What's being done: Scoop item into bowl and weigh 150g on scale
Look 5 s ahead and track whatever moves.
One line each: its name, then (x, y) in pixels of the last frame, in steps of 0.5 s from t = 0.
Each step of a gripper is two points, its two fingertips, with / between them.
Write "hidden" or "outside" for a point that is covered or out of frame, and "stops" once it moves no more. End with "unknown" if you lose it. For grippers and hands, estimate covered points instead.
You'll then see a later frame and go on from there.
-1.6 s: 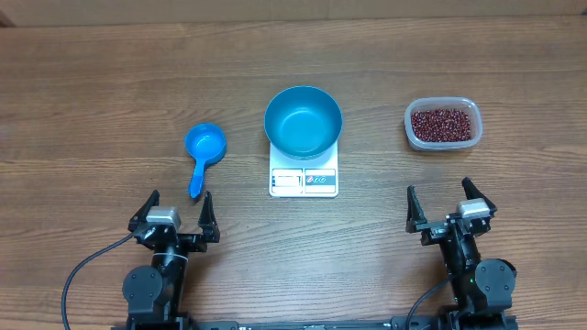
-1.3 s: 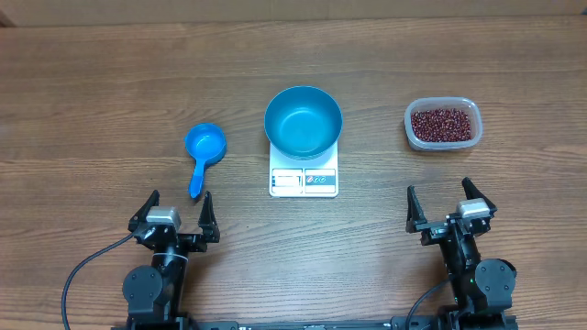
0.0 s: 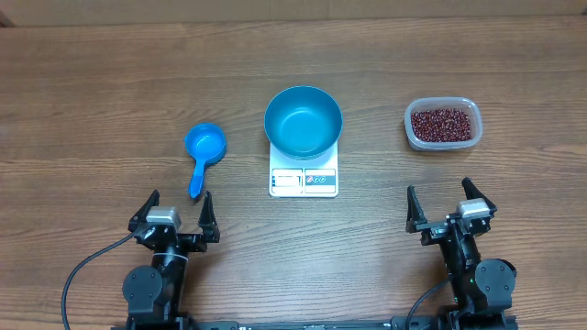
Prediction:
robot's left gripper: (160, 193)/(208, 194) (160, 193)/(208, 194) (160, 193)/(208, 194) (160, 193)/(208, 194) (132, 181)/(187, 177) (142, 105)/(194, 120) (171, 127)/(210, 137) (172, 123)/(209, 134) (176, 127)/(212, 137) (179, 132)/(214, 141) (179, 131)/(214, 141)

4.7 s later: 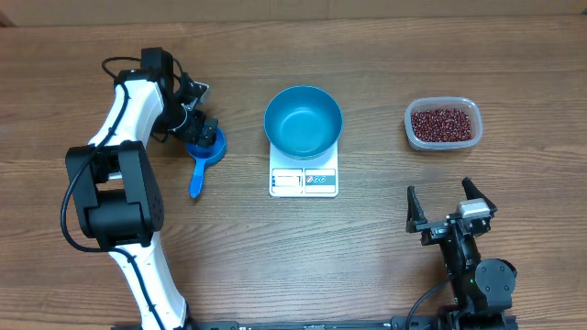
blue measuring scoop: (204, 153) (204, 153) (204, 153) (204, 153) (204, 153) (204, 152) (205, 150) (204, 138) (205, 109) (218, 74) (269, 87)
robot's left gripper: (179, 131)/(214, 141) (179, 131)/(214, 141) (178, 130)/(213, 140) (178, 130)/(213, 140) (178, 131)/(213, 141) (188, 134)/(203, 138) (195, 136)/(195, 136) (195, 141)/(195, 141) (173, 92)/(173, 92) (195, 84)/(196, 84) (269, 99)/(269, 99)

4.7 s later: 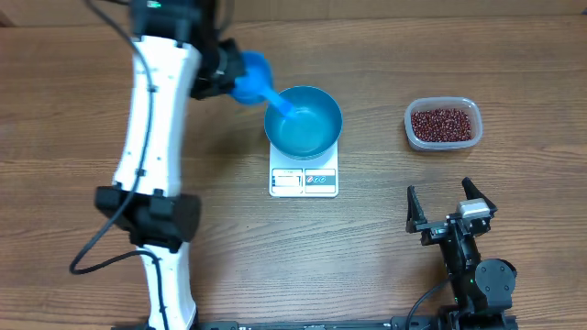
blue measuring scoop: (256, 82) (278, 90) (300, 98) (301, 99) (304, 100) (308, 102) (311, 104) (311, 104) (311, 104) (312, 104) (317, 103)
robot's left gripper: (228, 89)/(229, 89) (270, 99)/(270, 99) (269, 99)/(269, 99) (269, 100)/(269, 100) (273, 100)/(273, 100) (281, 104)/(281, 104) (282, 105)/(282, 105) stops
robot's right gripper: (412, 188)/(463, 179) (412, 188)/(463, 179) (412, 188)/(463, 179) (412, 188)/(463, 179) (412, 188)/(463, 179) (412, 188)/(463, 179) (412, 188)/(463, 179) (412, 185)/(461, 178) (410, 185)/(443, 182) (386, 166)/(413, 164) (362, 151)/(374, 152)

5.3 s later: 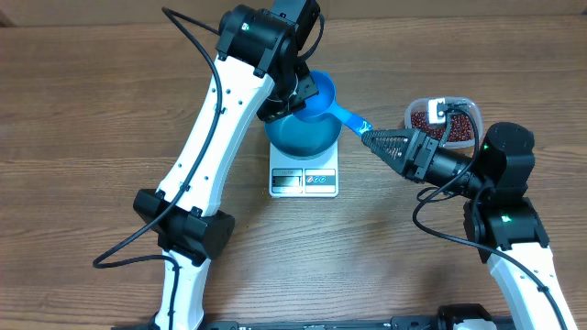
blue measuring scoop: (321, 101) (323, 96) (325, 95) (334, 98) (354, 108) (364, 113) (366, 115) (369, 117) (371, 123) (378, 131) (406, 136)
robot's left gripper: (292, 109)/(292, 109) (294, 110)/(294, 110) (294, 110)/(294, 110) (310, 117)/(310, 117) (330, 128)/(331, 127) (336, 132)/(336, 131) (338, 133)/(338, 133) (337, 133)/(337, 133) (317, 150)/(358, 116) (282, 122)/(329, 93) (257, 102)/(314, 92)
robot's right gripper: (364, 139)/(374, 145) (369, 126)/(377, 141) (373, 119)/(380, 138) (385, 104)/(390, 128) (387, 108)/(391, 123) (388, 113)/(390, 119) (389, 114)/(390, 118) (390, 116)/(390, 116) (390, 117)/(390, 117) (394, 127)/(394, 127) (418, 141)/(418, 141)

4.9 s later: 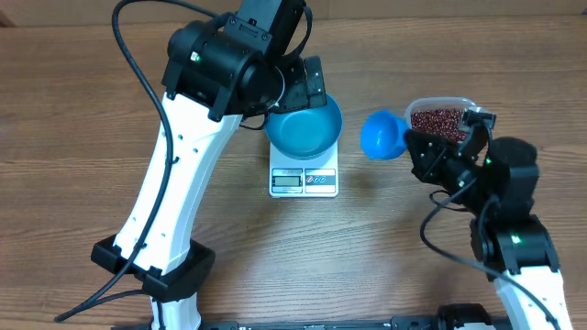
blue measuring scoop: (393, 138) (455, 130) (490, 116) (505, 132) (507, 134) (506, 135) (504, 138) (496, 138) (489, 139) stops
robot's left gripper: (259, 104)/(316, 92) (248, 95)/(303, 94) (271, 105)/(319, 111) (271, 107)/(315, 118) (254, 105)/(308, 124) (282, 159)/(324, 185) (255, 162)/(304, 191) (322, 166)/(336, 175) (333, 172)/(333, 172) (328, 174)/(328, 174) (336, 170)/(336, 170)
robot's right gripper: (410, 135)/(410, 135) (464, 137)/(464, 137) (502, 120)/(502, 120) (514, 135)/(514, 135) (514, 133)/(514, 133) (513, 135)/(513, 135) (510, 136)/(510, 136) (500, 132)/(500, 132) (490, 130)/(490, 130) stops

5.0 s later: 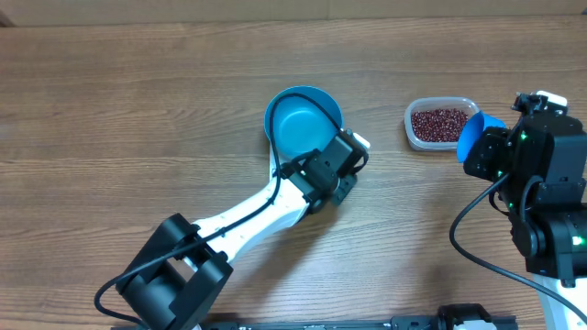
robot's left gripper: (336, 170)/(336, 170) (335, 183)/(336, 183) (330, 181)/(330, 181) (317, 172)/(317, 172) (311, 175)/(311, 175) (310, 176)/(310, 176) (308, 178)/(308, 178) (311, 179)/(311, 179) (311, 182)/(311, 182) (312, 178)/(313, 179) (310, 177)/(311, 177)

